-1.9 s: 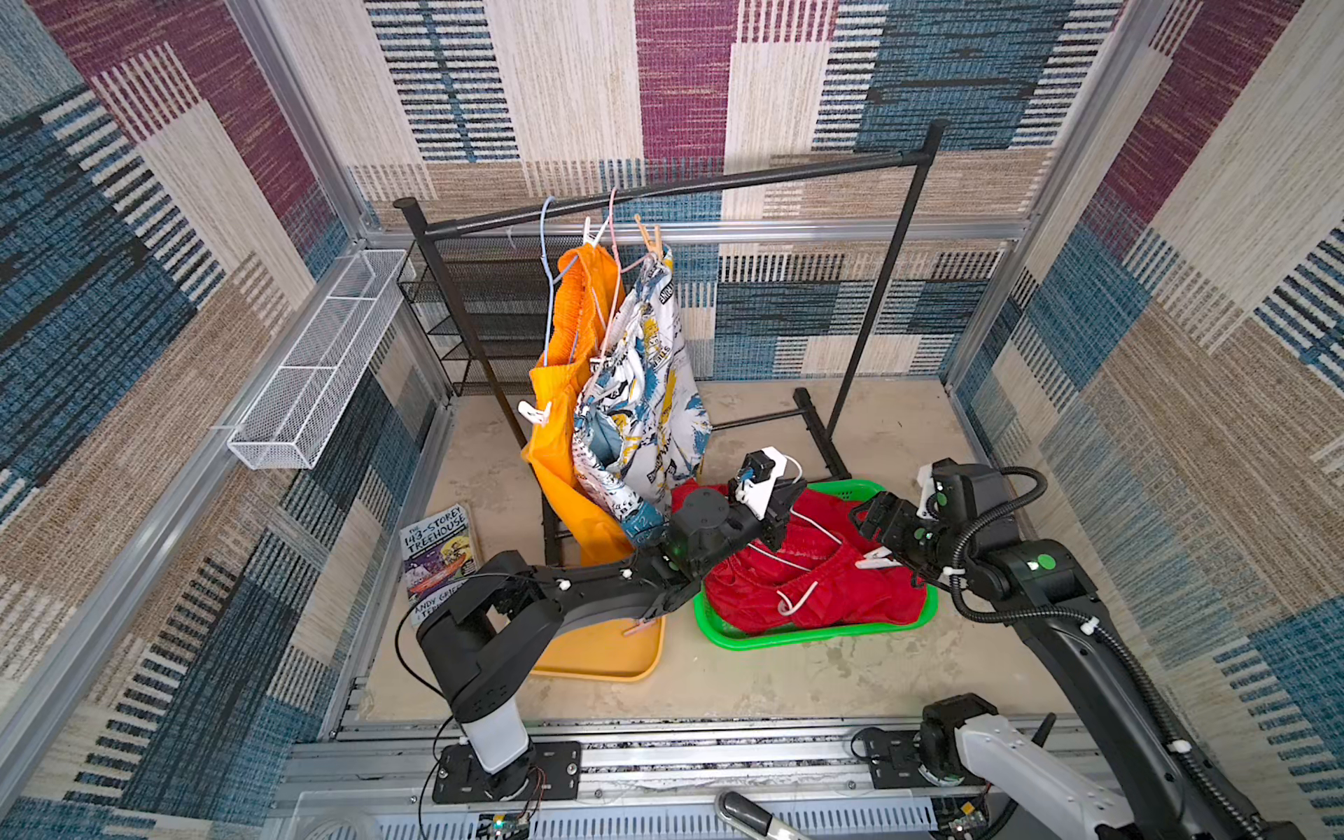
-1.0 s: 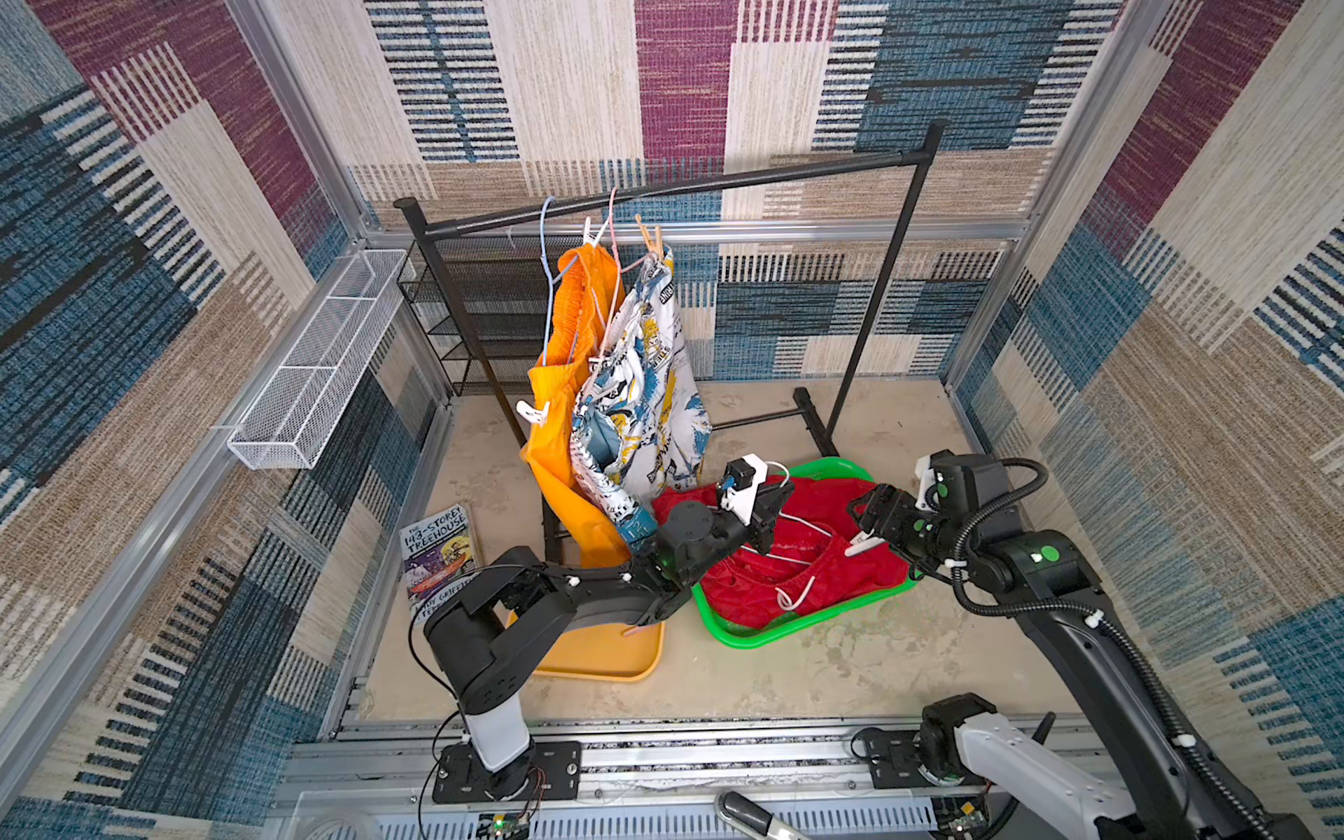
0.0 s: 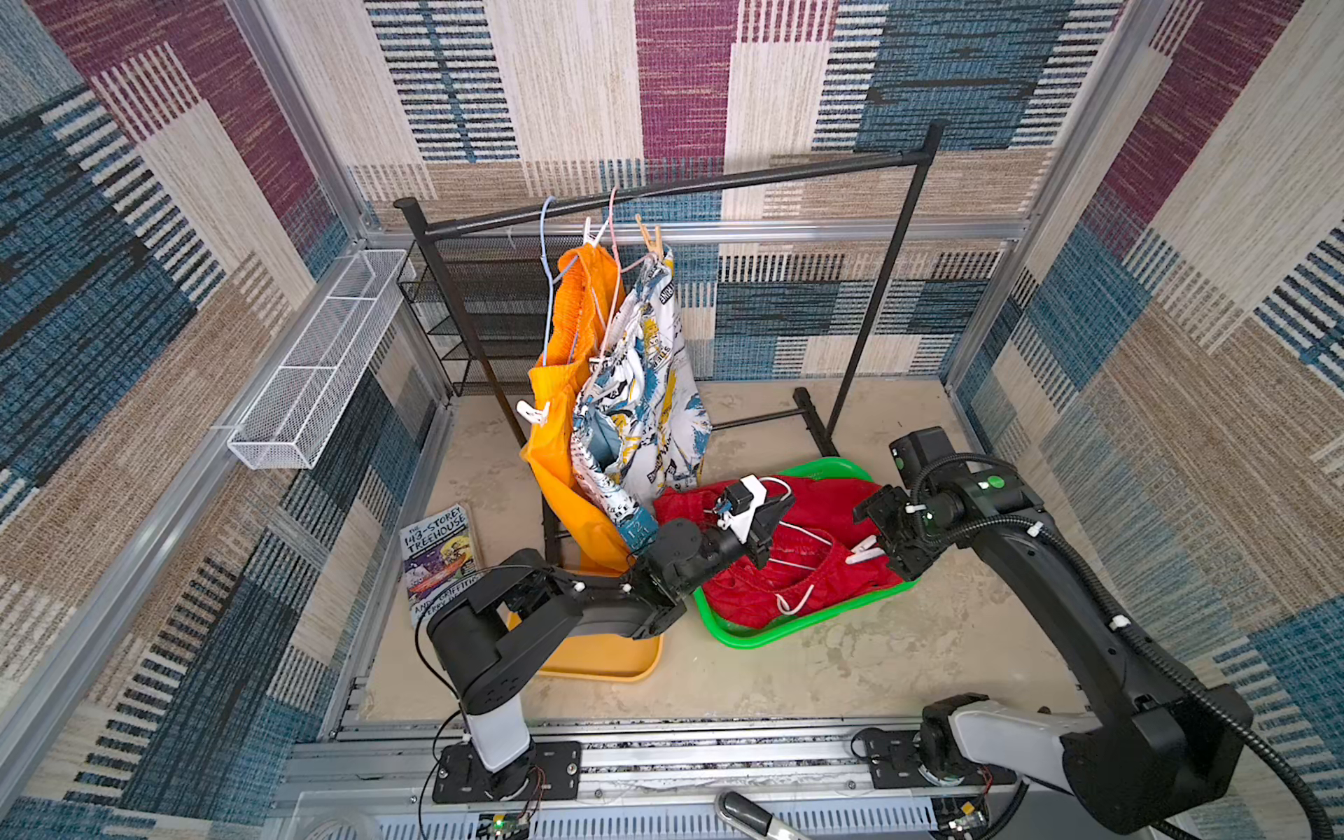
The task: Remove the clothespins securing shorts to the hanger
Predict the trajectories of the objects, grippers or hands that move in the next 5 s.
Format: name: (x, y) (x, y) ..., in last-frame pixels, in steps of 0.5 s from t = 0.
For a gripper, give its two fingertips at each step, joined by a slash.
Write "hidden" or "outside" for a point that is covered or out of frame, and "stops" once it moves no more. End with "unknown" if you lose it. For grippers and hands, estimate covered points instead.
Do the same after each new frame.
white clothespin: (865, 550) (865, 554) (864, 556) (863, 560) (864, 560) (869, 552) (876, 536) (883, 522) (894, 502) (882, 469) (857, 454)
robot's left gripper: (791, 496)/(794, 499) (789, 499)/(792, 501) (789, 499)/(791, 502) (790, 498)/(792, 501) (791, 497)/(793, 500) (788, 489)/(791, 491) (787, 488)/(789, 490) (783, 490)/(786, 492) (775, 501)/(778, 503) (772, 491)/(792, 507) (746, 498)/(780, 520)
robot's right gripper: (858, 522)/(888, 562) (863, 529)/(889, 567) (866, 546)/(885, 574) (869, 548)/(883, 572) (871, 553)/(879, 567) (882, 535)/(886, 544) (889, 522)/(894, 529) (897, 507)/(902, 514) (917, 485)/(922, 491) (897, 444)/(903, 448) (861, 424)/(868, 427)

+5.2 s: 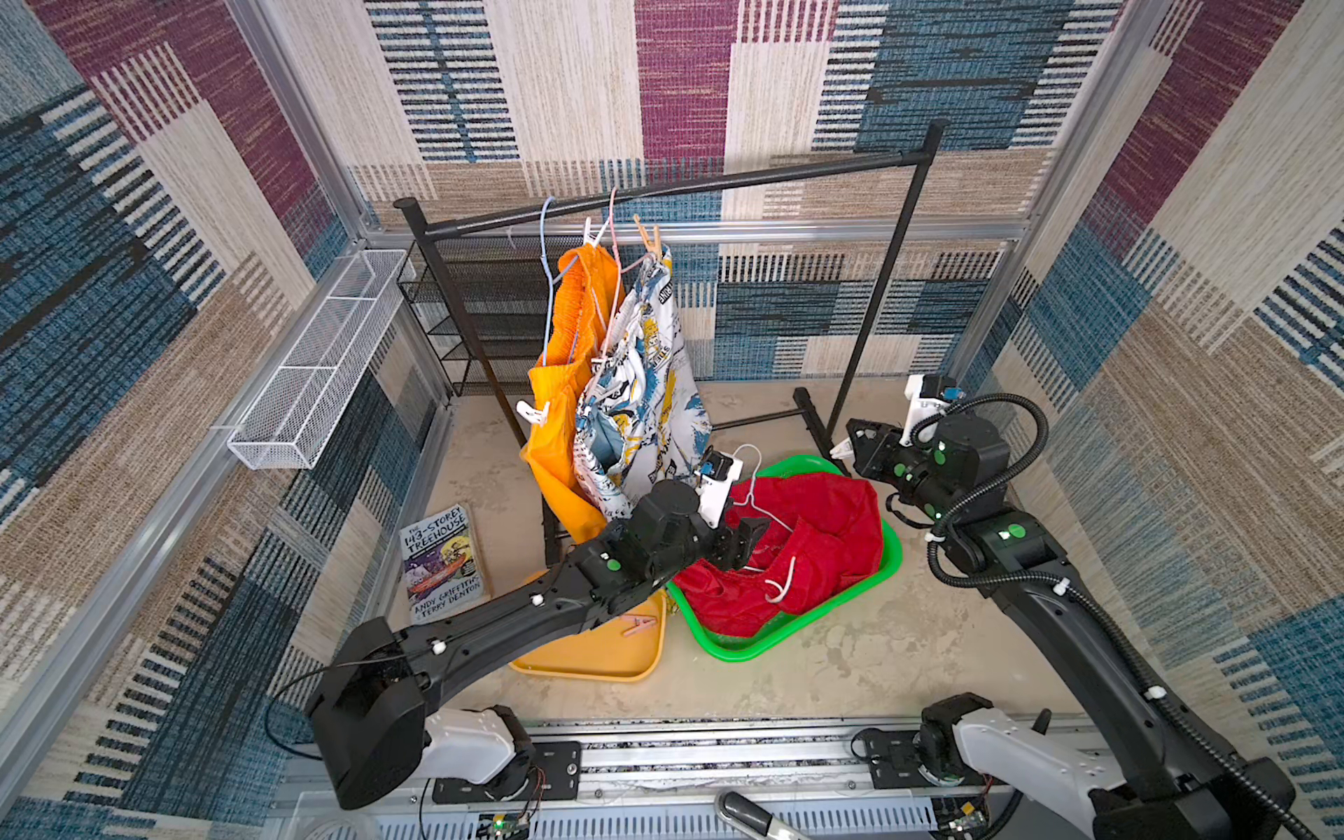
white clothespin: (846, 449) (792, 480) (711, 545) hidden hidden hidden (582, 605) (582, 605) hidden hidden hidden
robot's left gripper: (733, 502)/(768, 523) (648, 557)/(687, 573) (569, 583)/(612, 581) (548, 572)/(584, 558) (536, 566)/(569, 548) (521, 571)/(554, 550) (531, 562)/(562, 542) (533, 559)/(565, 541) (566, 563)/(595, 555) (590, 573)/(617, 576) (636, 579)/(661, 594)
robot's right gripper: (849, 423)/(855, 425) (800, 447)/(806, 445) (699, 525)/(705, 520) (617, 583)/(623, 576) (569, 610)/(576, 602) (558, 605)/(567, 594) (563, 629)/(587, 596) (615, 638)/(648, 586) (688, 549)/(730, 522) (732, 502)/(769, 499) (734, 483)/(762, 485)

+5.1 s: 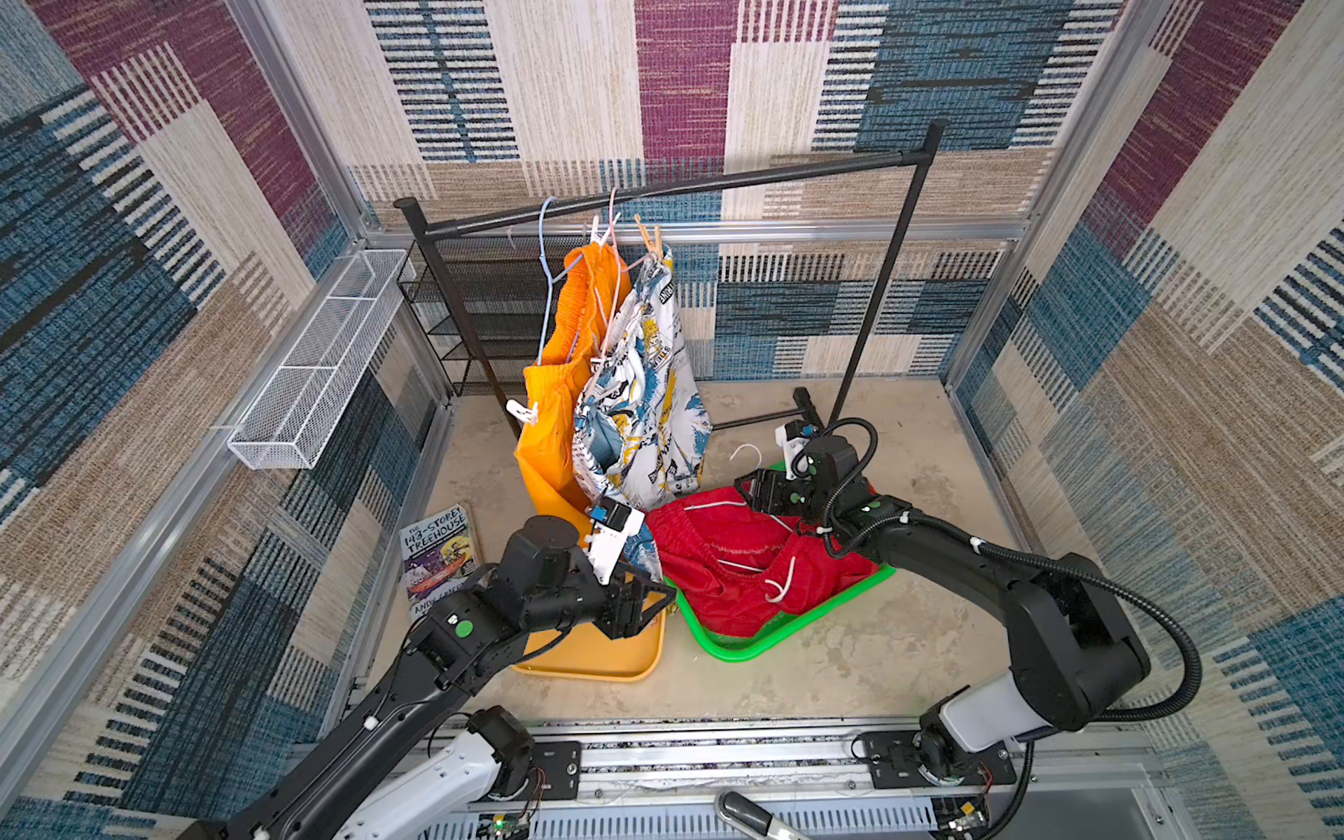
red shorts: (766, 548) (766, 548) (766, 549) (764, 553) (762, 561) (760, 575) stops
green plastic basket: (783, 559) (783, 559) (783, 559) (783, 559) (779, 567) (772, 583) stops
white wire hanger: (752, 504) (752, 504) (752, 504) (752, 507) (755, 522) (758, 525) (764, 522) (772, 519) (778, 517) stops
robot's left gripper: (649, 577)/(675, 594) (698, 553)/(726, 573) (692, 520)/(723, 534) (669, 509)/(699, 518) (662, 513)/(693, 519) (658, 511)/(688, 517) (679, 504)/(706, 511) (698, 485)/(706, 487) (703, 463)/(704, 463) (695, 482)/(719, 491) (709, 477)/(728, 484)
robot's right gripper: (735, 483)/(762, 486) (735, 494)/(757, 494) (732, 495)/(747, 492) (731, 504)/(741, 498) (741, 507)/(743, 504) (749, 504)/(750, 503) (755, 499)/(756, 497) (760, 493)/(762, 491) (772, 491)/(774, 489) stops

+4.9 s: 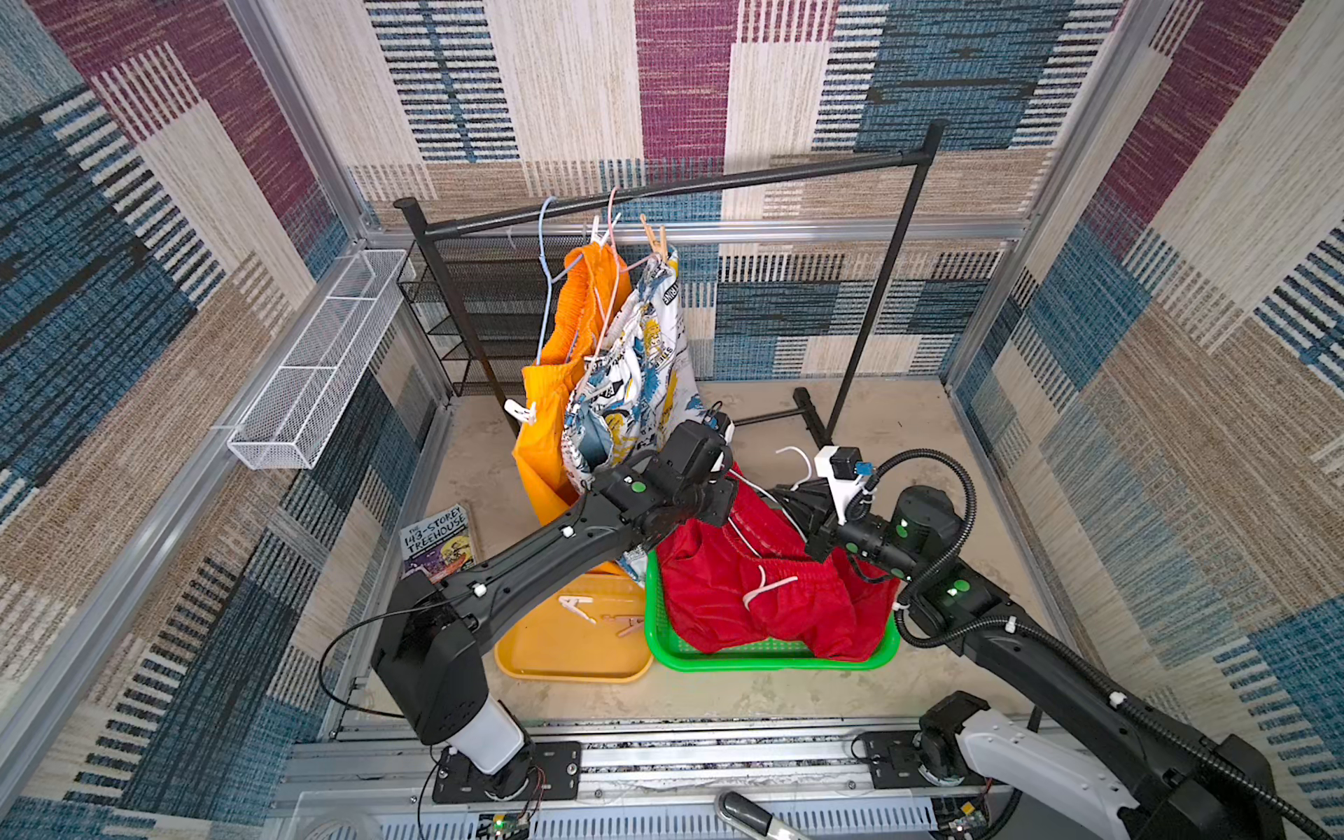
white wire hanger: (783, 519) (781, 519) (780, 520) (781, 521) (780, 522) (778, 524) (776, 524) (775, 518) (785, 493) (804, 445) (820, 417)
robot's left gripper: (705, 482)/(733, 492) (705, 461)/(706, 461) (686, 446)/(704, 450) (697, 454)/(726, 463) (705, 453)/(727, 465) (701, 459)/(716, 469) (696, 466)/(698, 467) (671, 464)/(673, 465) (665, 462)/(666, 462) (693, 509)/(695, 510) (734, 574)/(736, 575)
robot's right gripper: (773, 492)/(775, 490) (775, 491)/(777, 490) (780, 495)/(781, 493) (778, 496)/(779, 494) (777, 497)/(779, 496) (777, 498)/(779, 496) (779, 499)/(781, 497) (784, 500)/(785, 498) (796, 492)/(797, 490) (826, 435)/(828, 434) (854, 373)/(856, 372)

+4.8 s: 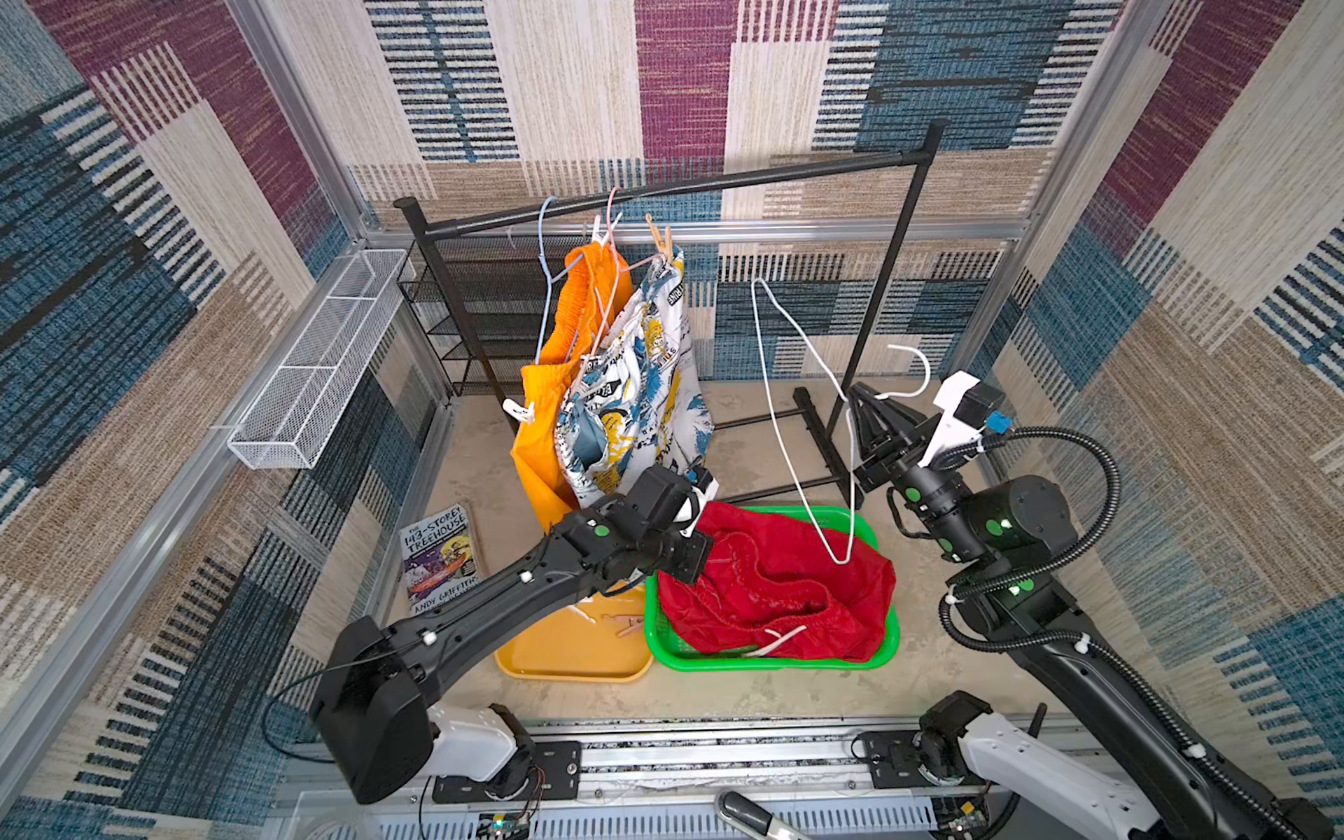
white wire hanger: (819, 409) (821, 425) (804, 470) (800, 512) (796, 514) (794, 511) (794, 510) (793, 508) (789, 494) (785, 479) (780, 465)
robot's left gripper: (707, 552)/(709, 553) (722, 558)/(751, 575) (708, 497)/(740, 522) (744, 442)/(770, 464) (777, 432)/(795, 451) (790, 431)/(805, 450) (796, 440)/(799, 444) (797, 441)/(799, 443) (791, 428)/(792, 430) (782, 415)/(783, 417) (780, 404)/(781, 406)
robot's right gripper: (851, 388)/(854, 387) (846, 380)/(848, 380) (805, 418)/(807, 417) (784, 453)/(786, 451) (778, 457)/(779, 456) (772, 457)/(774, 456) (770, 458)/(772, 456) (770, 458)/(772, 456) (772, 462)/(789, 451) (790, 447)/(831, 429) (804, 446)/(857, 426)

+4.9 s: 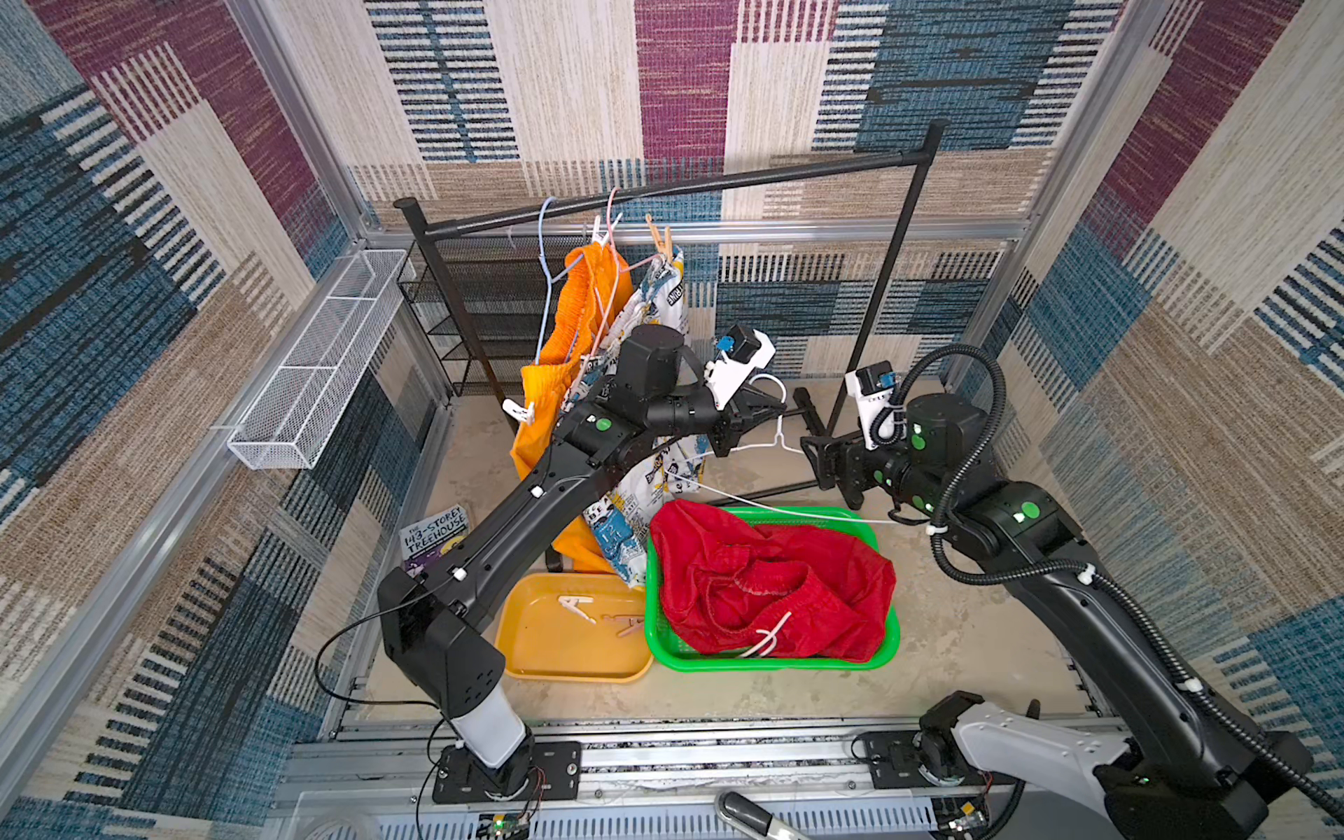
white wire hanger: (781, 466) (773, 460) (766, 454) (760, 445) (763, 437) (771, 416) (797, 346) (822, 276) (834, 252) (834, 269) (834, 269)
robot's left gripper: (782, 405)/(783, 407) (779, 400)/(781, 402) (773, 392)/(774, 394) (773, 379)/(774, 381) (773, 373)/(774, 374) (757, 365)/(777, 382) (733, 418)/(769, 443) (706, 480)/(748, 507) (697, 511)/(739, 539) (682, 523)/(726, 551) (666, 502)/(716, 533)
robot's right gripper: (803, 441)/(856, 423) (801, 466)/(853, 445) (805, 482)/(849, 462) (809, 502)/(833, 488) (818, 491)/(824, 487) (833, 467)/(834, 466) (848, 393)/(850, 392) (859, 319)/(861, 318) (859, 299)/(861, 299) (859, 325)/(861, 325) (851, 354)/(908, 345)

